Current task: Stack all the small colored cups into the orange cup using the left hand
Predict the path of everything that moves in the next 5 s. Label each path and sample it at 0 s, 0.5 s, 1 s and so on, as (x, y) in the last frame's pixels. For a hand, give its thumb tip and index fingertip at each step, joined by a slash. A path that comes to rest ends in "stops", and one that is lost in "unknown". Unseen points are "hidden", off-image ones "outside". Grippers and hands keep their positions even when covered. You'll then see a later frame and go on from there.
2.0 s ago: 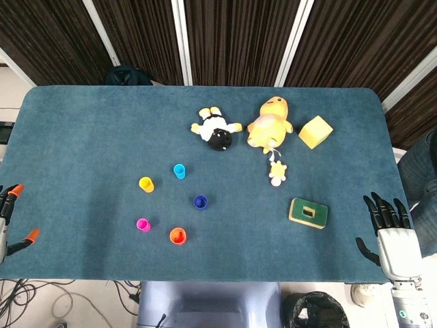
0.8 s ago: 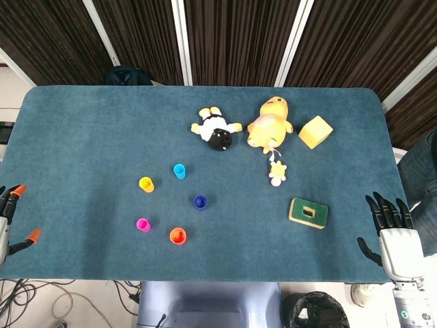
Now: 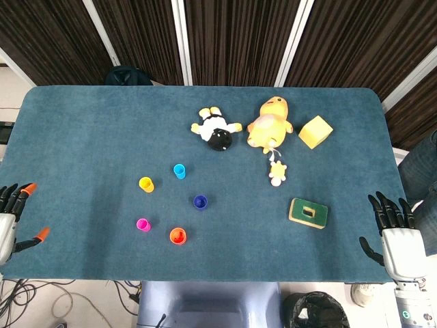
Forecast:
left robot hand: (48, 228)/(36, 184) (75, 218)/(74, 173) (113, 217)/(123, 176) (141, 219)/(153, 181) (171, 208)/(182, 174) (190, 206)/(201, 178) (193, 212)/(205, 187) (192, 215)/(204, 190) (195, 215)/(206, 193) (197, 210)/(204, 195) (201, 205)/(208, 191)

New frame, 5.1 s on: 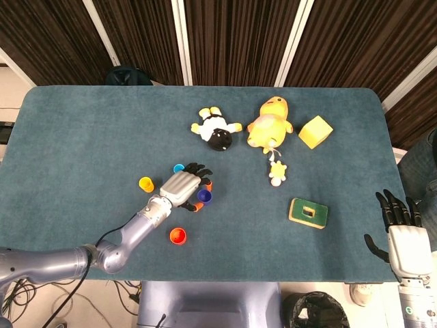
dark blue cup: (205, 197) (191, 196) (174, 212) (175, 230) (176, 234) stops
left robot hand: (202, 204)/(209, 190) (187, 203)/(196, 188) (170, 219)/(180, 205) (169, 237)/(181, 223) (170, 240)/(182, 227) (172, 241)/(184, 228) (170, 241)/(189, 223) (162, 211)/(178, 186) (153, 180)/(161, 153) (151, 180)/(158, 156) (139, 187)/(146, 163)

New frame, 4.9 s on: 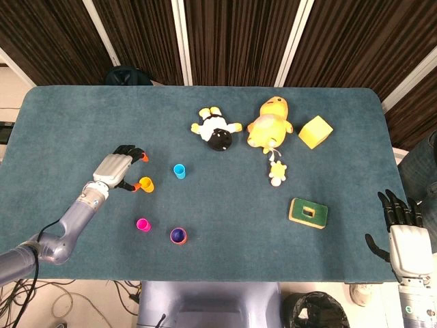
yellow cup: (146, 184) (146, 184) (146, 184) (146, 184) (147, 183) (152, 180) (166, 182) (177, 203) (182, 224) (179, 232) (176, 233)
left robot hand: (140, 184)/(147, 161) (135, 196)/(143, 172) (142, 197)/(149, 175) (144, 194)/(150, 176) (146, 190)/(151, 176) (150, 187)/(155, 173) (163, 190)/(170, 176) (173, 211)/(183, 197) (178, 232)/(189, 219) (175, 239)/(186, 228) (171, 239)/(183, 228)

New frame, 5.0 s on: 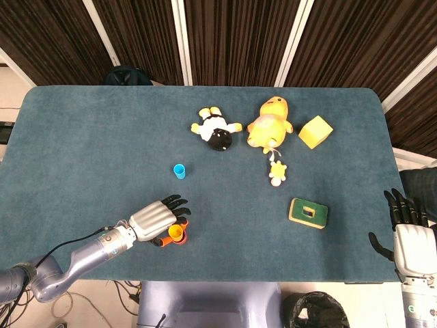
light blue cup: (180, 171) (180, 171) (180, 171) (180, 171) (180, 171) (180, 171) (180, 171) (183, 172) (194, 173) (190, 197) (182, 223)
left robot hand: (171, 239)/(183, 228) (169, 240)/(196, 213) (155, 206)/(171, 174) (154, 178)/(160, 146) (169, 181)/(175, 156) (175, 180)/(181, 160) (178, 178)/(182, 164) (181, 178)/(186, 165) (191, 180)/(198, 167) (187, 204)/(196, 191) (177, 230)/(188, 218)

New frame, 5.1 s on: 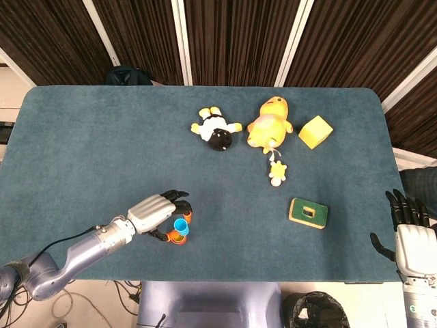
pink cup: hidden hidden hidden hidden (143, 225) (143, 225) (143, 225) (143, 225) (144, 225) (146, 223) (154, 219)
left robot hand: (176, 233)/(187, 221) (172, 238)/(183, 227) (172, 239)/(186, 227) (167, 232)/(184, 215) (151, 226)/(167, 201) (131, 231)/(146, 203) (133, 236)/(147, 212) (138, 234)/(148, 218) (140, 230)/(148, 218) (142, 229)/(150, 218) (150, 225)/(158, 214)
right robot hand: (372, 234)/(386, 191) (373, 233)/(388, 191) (373, 233)/(388, 192) (374, 233)/(389, 191) (371, 234)/(385, 192) (365, 236)/(378, 194) (366, 236)/(379, 194) (369, 235)/(382, 192) (370, 235)/(384, 192) stops

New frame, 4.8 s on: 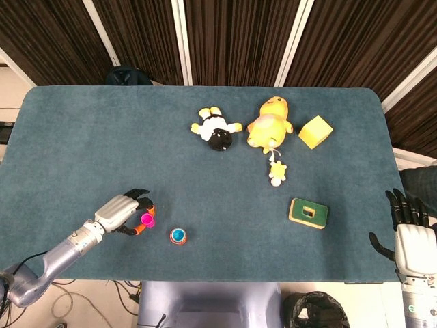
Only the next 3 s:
pink cup: (148, 220) (166, 217) (175, 226) (177, 231) stops
left robot hand: (144, 226)/(152, 215) (162, 223)/(171, 212) (170, 232)/(180, 221) (172, 236)/(182, 226) (167, 237)/(186, 214) (140, 224)/(155, 191) (115, 210)/(122, 172)
right robot hand: (371, 233)/(386, 191) (372, 234)/(389, 191) (374, 234)/(390, 191) (374, 234)/(390, 191) (373, 234)/(388, 191) (368, 236)/(381, 193) (363, 238)/(375, 195)

